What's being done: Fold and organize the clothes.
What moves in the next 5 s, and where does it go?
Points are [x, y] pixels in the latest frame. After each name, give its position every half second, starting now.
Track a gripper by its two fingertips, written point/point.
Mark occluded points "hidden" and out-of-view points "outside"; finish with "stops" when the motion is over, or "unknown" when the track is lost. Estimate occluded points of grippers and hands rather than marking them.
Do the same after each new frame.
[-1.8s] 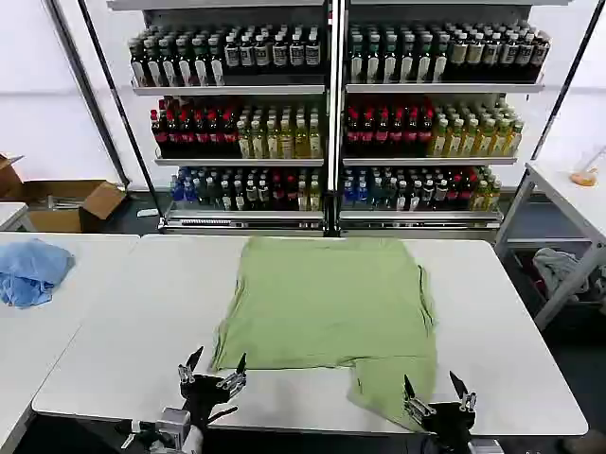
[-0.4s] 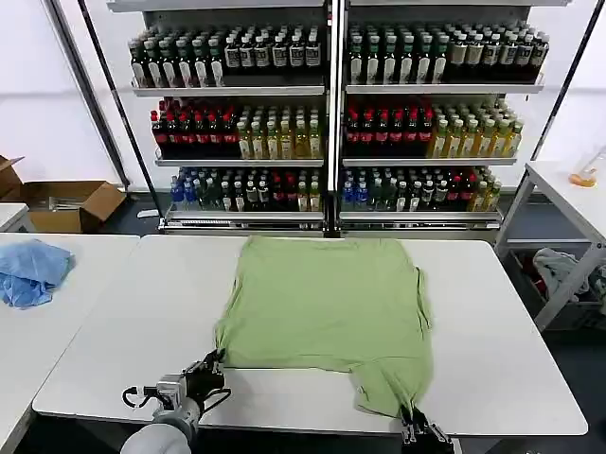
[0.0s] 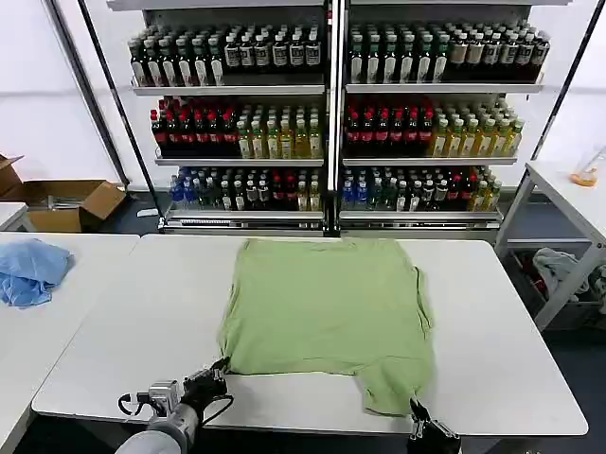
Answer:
green shirt: [332, 316] [328, 314] [325, 304] [325, 294] [325, 292] [325, 292] [325, 293] [325, 293] [325, 300] [325, 322] [322, 336]
robot's left gripper: [230, 360]/[230, 360] [216, 342]/[217, 341] [214, 323]/[215, 323] [225, 305]/[226, 305] [217, 304]/[247, 305] [217, 308]/[247, 309] [224, 314]/[225, 314] [227, 317]/[227, 317] [226, 324]/[227, 324] [200, 348]/[232, 349] [179, 348]/[215, 351]
robot's right gripper: [415, 389]/[415, 389] [426, 362]/[426, 362] [422, 330]/[422, 330] [415, 305]/[415, 305] [386, 307]/[418, 303] [390, 316]/[422, 311] [413, 329]/[413, 329] [412, 339]/[412, 339] [414, 351]/[414, 351] [403, 382]/[440, 377] [414, 351]/[452, 346]

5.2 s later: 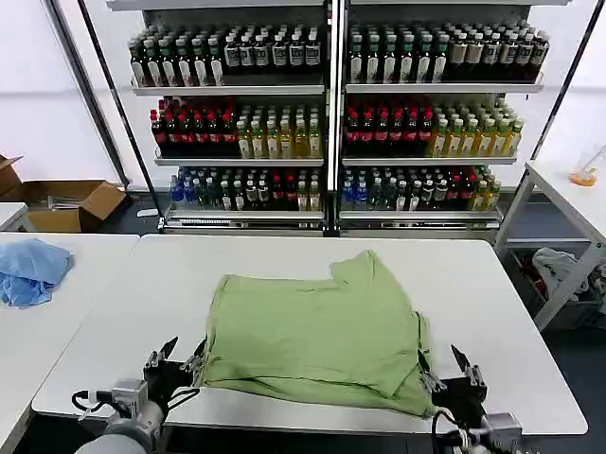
green shirt: [320, 338] [320, 338] [320, 338] [320, 338] [319, 338] [318, 338] [316, 336] [314, 333] [312, 338] [312, 352] [311, 354]
robot's left gripper: [176, 336]/[212, 339] [201, 298]/[233, 301] [214, 268]/[243, 270] [213, 270]/[240, 272] [228, 275]/[228, 275] [232, 280]/[232, 280] [232, 278]/[233, 278] [221, 268]/[222, 268] [214, 279]/[215, 279] [216, 304]/[217, 304] [204, 312]/[234, 317]
robot's right gripper: [407, 327]/[444, 323] [382, 275]/[413, 273] [367, 251]/[395, 250] [363, 251]/[390, 251] [373, 261]/[373, 261] [373, 264]/[373, 264] [375, 251]/[375, 251] [381, 250]/[381, 250] [391, 271]/[391, 271] [399, 304]/[399, 304] [382, 315]/[414, 312]

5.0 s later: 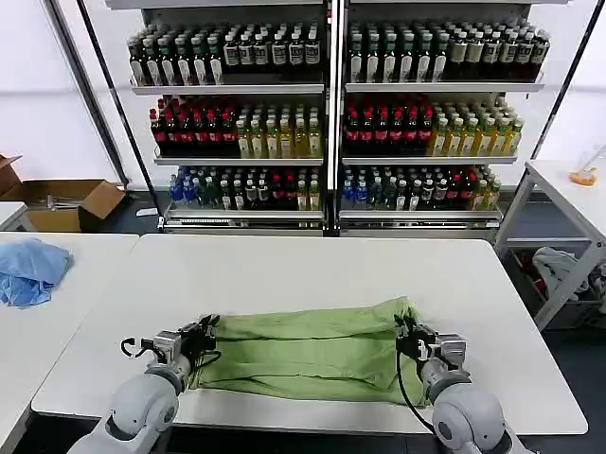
green shirt: [311, 354] [311, 354] [311, 354] [311, 354] [306, 353] [264, 345] [253, 340] [267, 340] [282, 341] stops
robot's left gripper: [204, 312]/[234, 317] [194, 307]/[227, 310] [193, 325]/[227, 326] [208, 337]/[209, 337] [208, 342]/[209, 342] [162, 310]/[163, 310] [162, 281]/[163, 281] [255, 285]/[256, 285] [296, 299]/[323, 292] [298, 294]/[327, 292] [219, 306]/[250, 304]
robot's right gripper: [382, 315]/[414, 312] [391, 319]/[425, 313] [394, 324]/[428, 317] [396, 323]/[430, 317] [399, 321]/[434, 315] [399, 322]/[434, 316] [401, 320]/[436, 314] [404, 315]/[439, 309] [405, 311]/[440, 305] stops

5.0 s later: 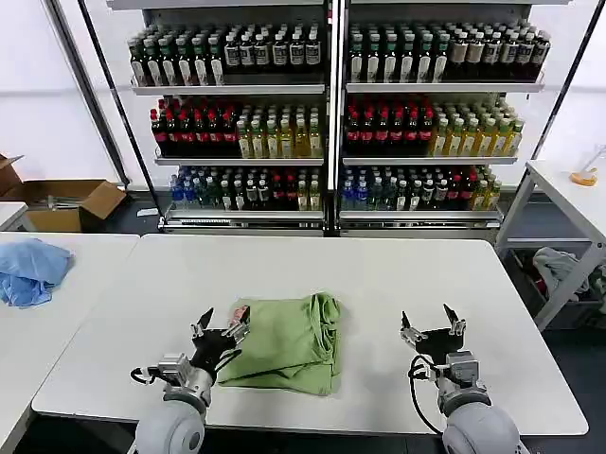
green shirt: [281, 344] [281, 344] [283, 344] [285, 344] [266, 334] [204, 311] [180, 301] [247, 304] [300, 301] [309, 304] [309, 304]
robot's left gripper: [219, 306]/[250, 304] [218, 325]/[248, 323] [243, 328]/[244, 327] [250, 321]/[251, 321] [238, 307]/[238, 306] [158, 259]/[159, 259] [199, 267]/[200, 267] [301, 286]/[302, 286] [353, 270]/[384, 277] [316, 254]/[347, 256] [225, 268]/[257, 265]
robot's right gripper: [404, 308]/[439, 302] [406, 309]/[441, 303] [407, 308]/[442, 302] [406, 309]/[441, 303] [408, 307]/[443, 301] [407, 300]/[442, 294] [407, 302]/[442, 296] [412, 298]/[448, 293] [414, 293]/[449, 288] [393, 290]/[426, 288] [351, 289]/[379, 292]

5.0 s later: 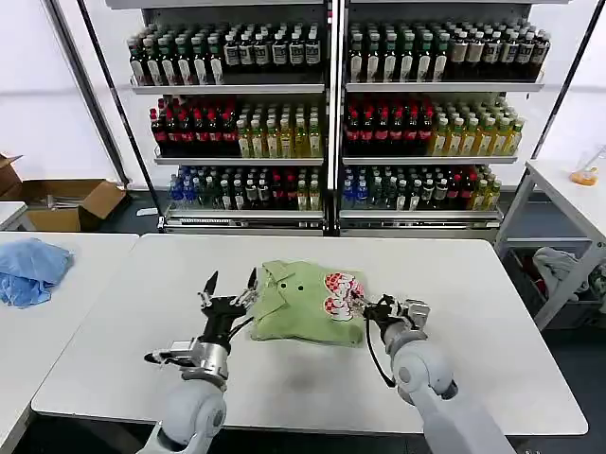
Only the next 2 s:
green shirt: [309, 304] [309, 304] [315, 302] [323, 300] [332, 297]
robot's left gripper: [225, 268]/[257, 265] [196, 285]/[229, 281] [191, 290]/[225, 286] [195, 292]/[229, 290] [199, 295]/[235, 295]
robot's right gripper: [351, 289]/[379, 292] [352, 295]/[352, 295] [361, 290]/[361, 290] [365, 276]/[392, 276] [386, 282]/[418, 281]

